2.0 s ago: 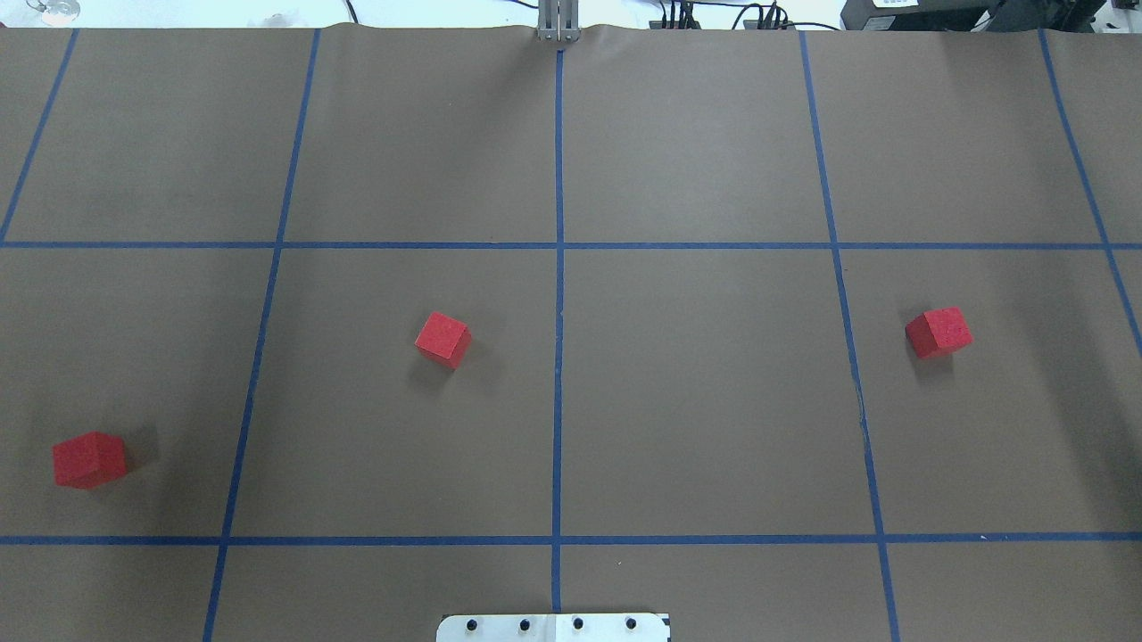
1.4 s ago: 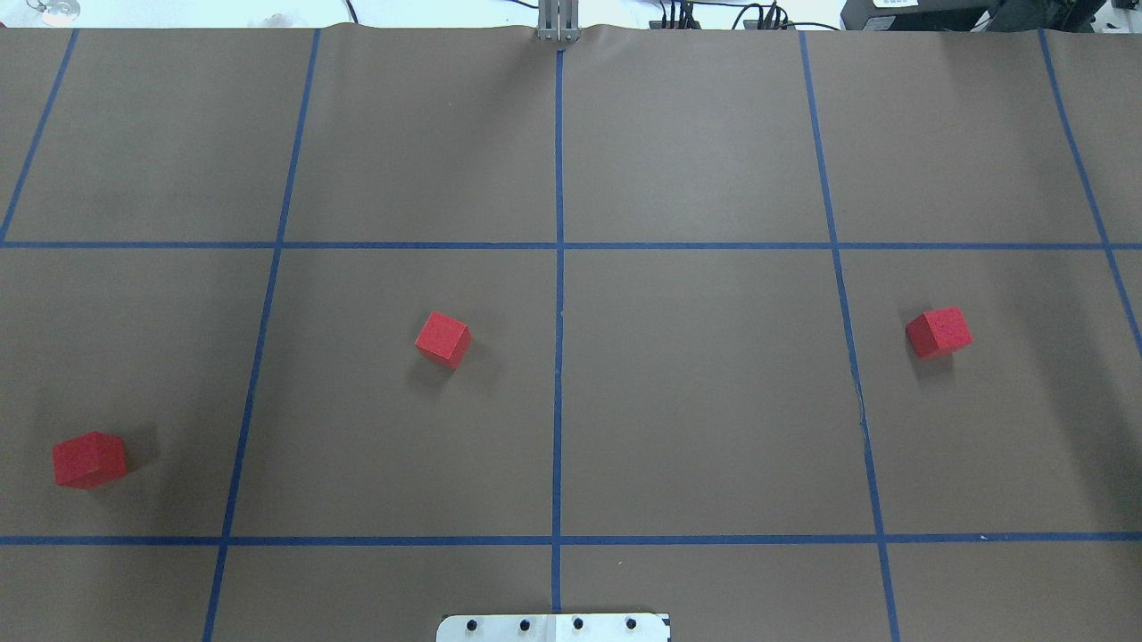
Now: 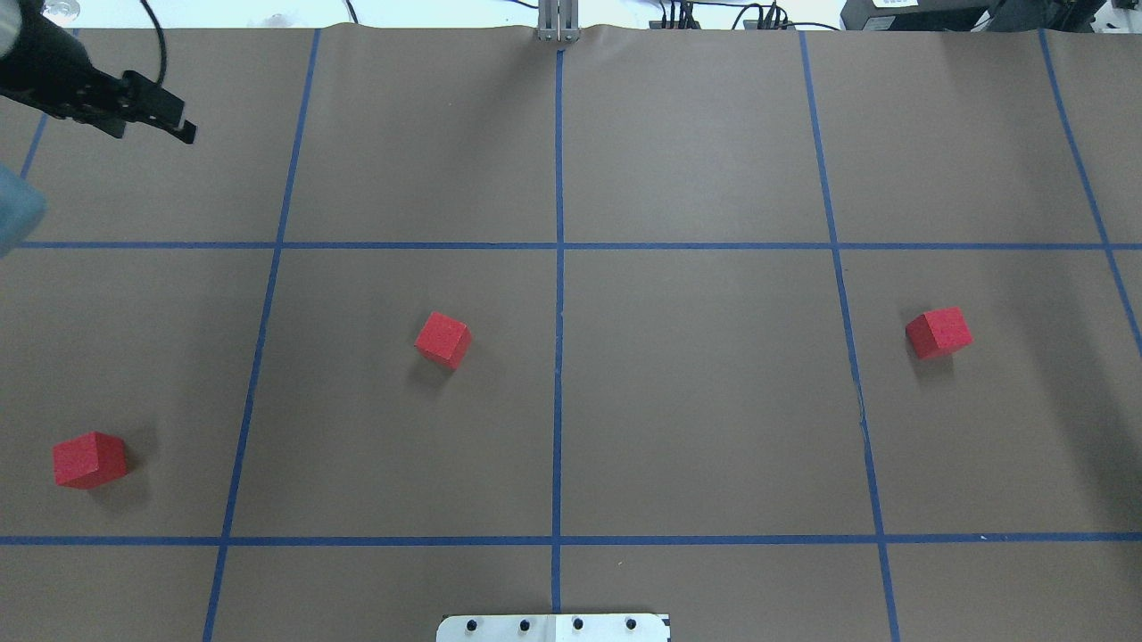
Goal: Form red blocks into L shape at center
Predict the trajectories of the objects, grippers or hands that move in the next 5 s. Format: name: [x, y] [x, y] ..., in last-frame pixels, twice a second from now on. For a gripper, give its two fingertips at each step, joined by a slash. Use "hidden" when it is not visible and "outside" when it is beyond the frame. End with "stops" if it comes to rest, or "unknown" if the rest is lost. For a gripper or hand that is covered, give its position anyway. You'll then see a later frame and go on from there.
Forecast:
red block: [443, 339] [443, 339] [443, 339] [443, 339] [447, 339] [452, 337] [479, 320] [540, 280] [558, 274] [553, 281] [551, 283]
robot's left gripper: [242, 175]/[311, 175] [379, 269]/[444, 278] [414, 301]/[474, 317] [422, 326]/[481, 344] [424, 341]/[481, 360] [428, 344]/[475, 359] [453, 329]/[488, 338] [525, 285]/[561, 289] [539, 280]/[576, 282] [535, 288]/[572, 288] [525, 284]/[584, 283]

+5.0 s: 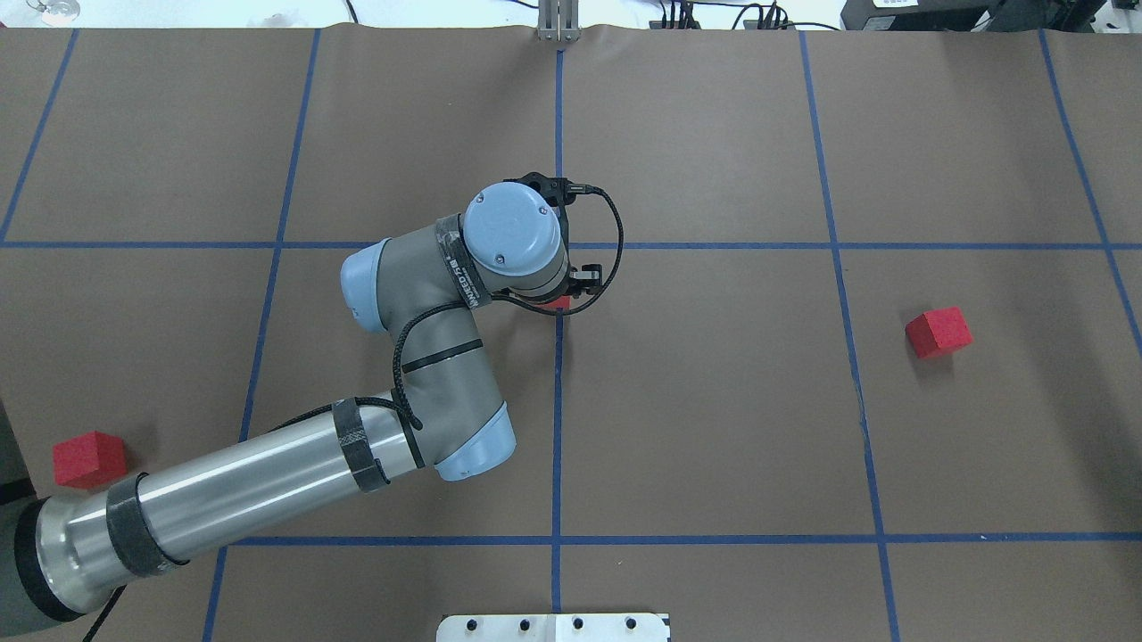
red block: [937, 332] [937, 332] [937, 332] [937, 332] [937, 332] [937, 332] [899, 305] [797, 308] [634, 347] [548, 359] [542, 347]
robot's left gripper: [525, 282]/[585, 281] [466, 201]/[534, 195] [271, 144]/[342, 143] [202, 129]/[274, 127] [195, 132]/[268, 131] [194, 135]/[267, 134] [183, 145]/[255, 143] [110, 150]/[183, 157] [60, 152]/[134, 162] [49, 160]/[123, 169] [48, 161]/[122, 170]
robot's right gripper: outside [1133, 242]/outside [996, 260]/[1056, 243] [942, 300]/[1000, 281] [924, 338]/[980, 318] [923, 353]/[975, 333] [914, 335]/[945, 322] [772, 297]/[808, 288] [591, 365]/[631, 357] [522, 374]/[561, 372] [525, 358]/[563, 358]

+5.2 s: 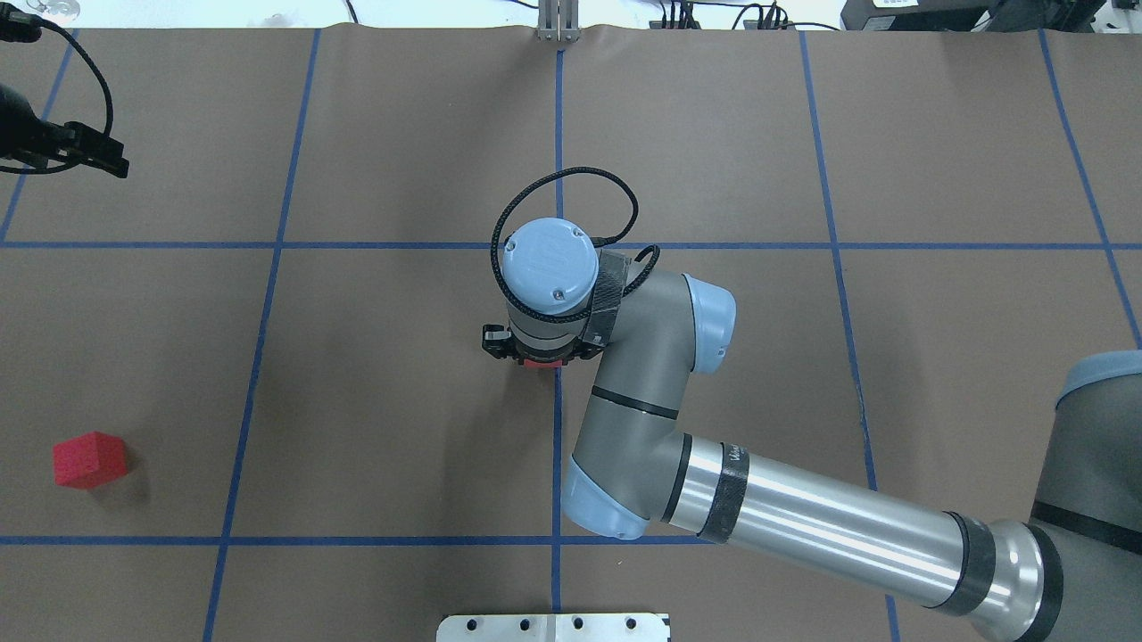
red block: [542, 342] [546, 335] [550, 327] [553, 321] hidden hidden hidden [553, 312] stops
robot's left gripper: [48, 161]/[122, 170] [47, 162]/[121, 171] [47, 164]/[121, 172] [46, 164]/[120, 173] [46, 165]/[120, 173] [45, 165]/[119, 174] [45, 165]/[119, 174] [44, 167]/[118, 176] [9, 213]/[81, 216] [1, 308]/[70, 296] [5, 400]/[79, 381]
robot's right gripper: [528, 353]/[565, 353] [537, 341]/[574, 341] [540, 336]/[577, 336] [542, 332]/[578, 332] [541, 330]/[577, 329] [538, 327]/[574, 326] [538, 325]/[574, 323] [528, 320]/[585, 316] [532, 277]/[600, 277] [621, 234]/[693, 232] [678, 217]/[751, 212]

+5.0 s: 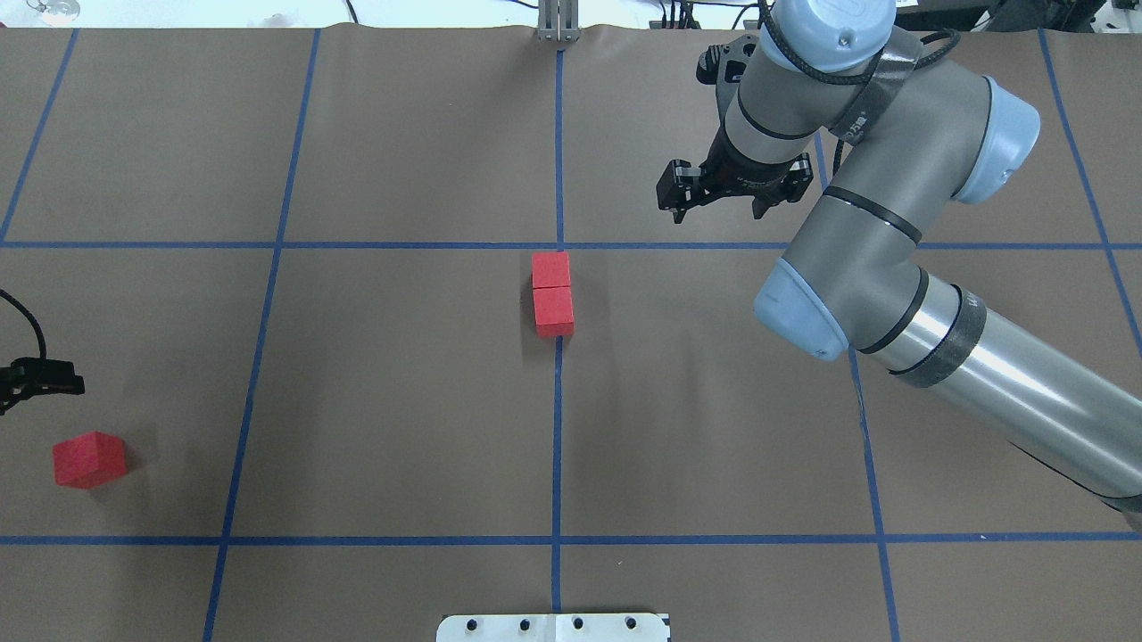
red block: [89, 460] [89, 460] [89, 460] [89, 460] [104, 443] [136, 407] [189, 366] [292, 312] [395, 258] [438, 255] [470, 260]
robot's left gripper: [6, 403]/[80, 384] [21, 439]/[96, 420] [35, 462]/[110, 446] [45, 468]/[118, 454] [66, 460]/[117, 450] [79, 438]/[122, 429] [177, 358]/[220, 344] [291, 302]/[327, 276] [386, 269]/[406, 237] [443, 257]/[450, 224] [476, 276]/[478, 243]
robot's right gripper: [679, 217]/[752, 212] [683, 216]/[755, 212] [686, 218]/[758, 214] [688, 219]/[760, 215] [687, 219]/[760, 215] [690, 220]/[762, 216] [710, 223]/[781, 216] [778, 212]/[848, 197] [817, 211]/[886, 191] stops

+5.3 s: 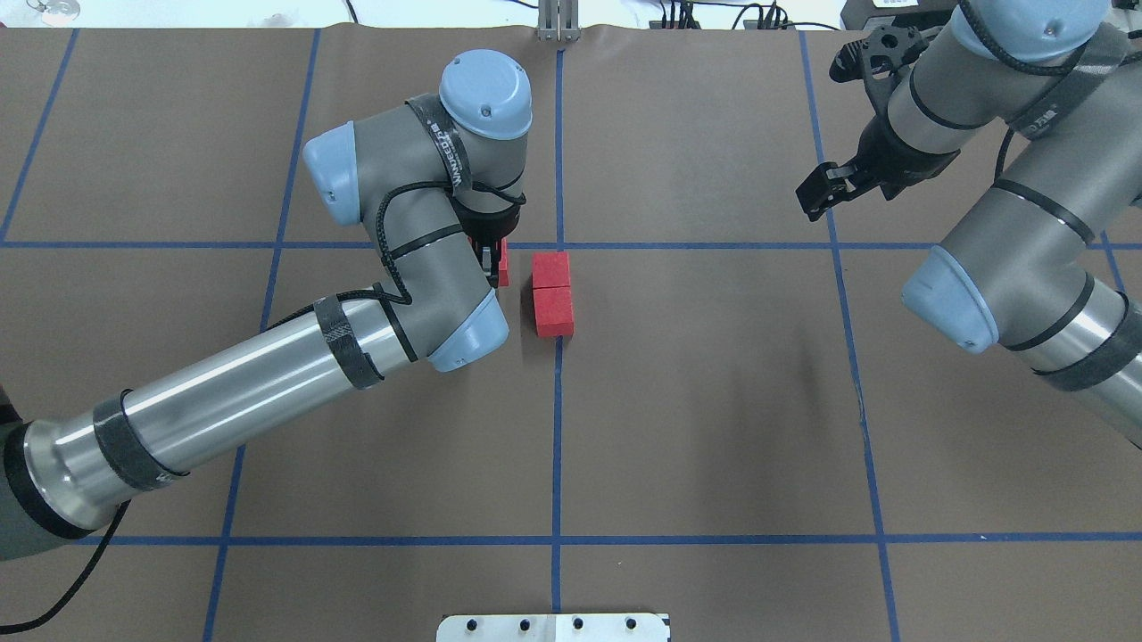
red block: [489, 264] [509, 266] [513, 272] [514, 275] stops
robot's left gripper: [486, 280]/[487, 247] [507, 277]/[507, 244] [509, 284]/[510, 251] [509, 285]/[510, 253] [510, 286]/[511, 253] [509, 291]/[510, 259] [511, 293]/[512, 260] [513, 298]/[513, 265] [518, 296]/[519, 263] [518, 295]/[519, 262] [517, 303]/[519, 253]

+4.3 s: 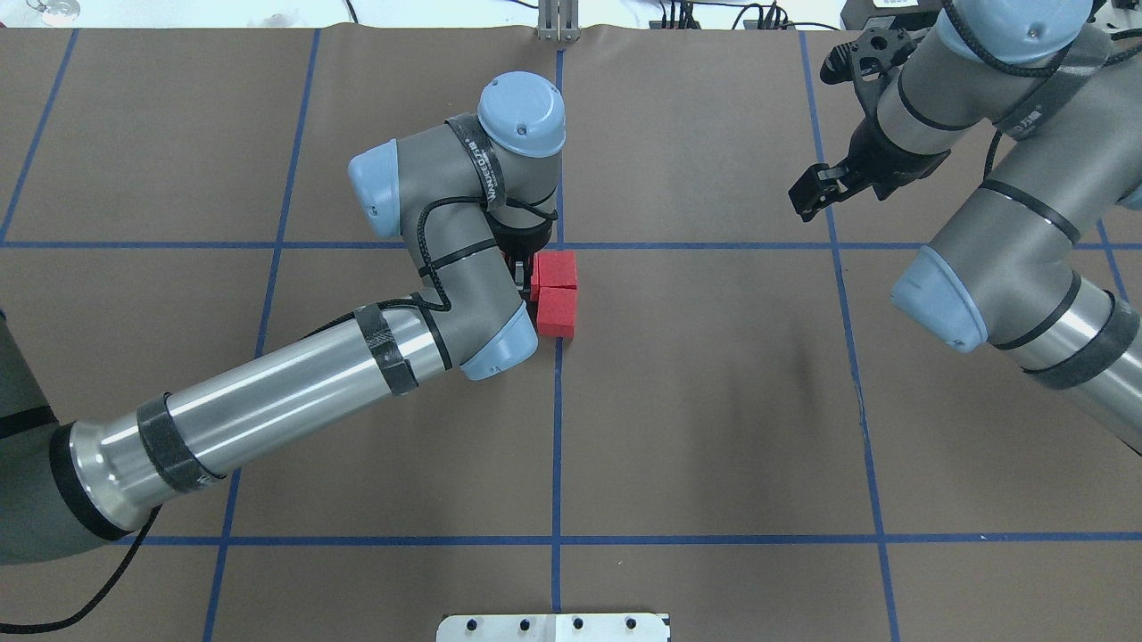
robot's left gripper: [518, 295]/[519, 262] [518, 300]/[519, 258] [509, 301]/[511, 245] [440, 285]/[457, 228] [320, 219]/[373, 181] [170, 145]/[244, 135] outside/[20, 125] outside outside outside outside
robot's right gripper: [806, 214]/[875, 193] [805, 216]/[874, 195] [803, 214]/[872, 194] [806, 209]/[876, 188] [864, 182]/[938, 166] [994, 152]/[1072, 143] outside outside outside outside outside

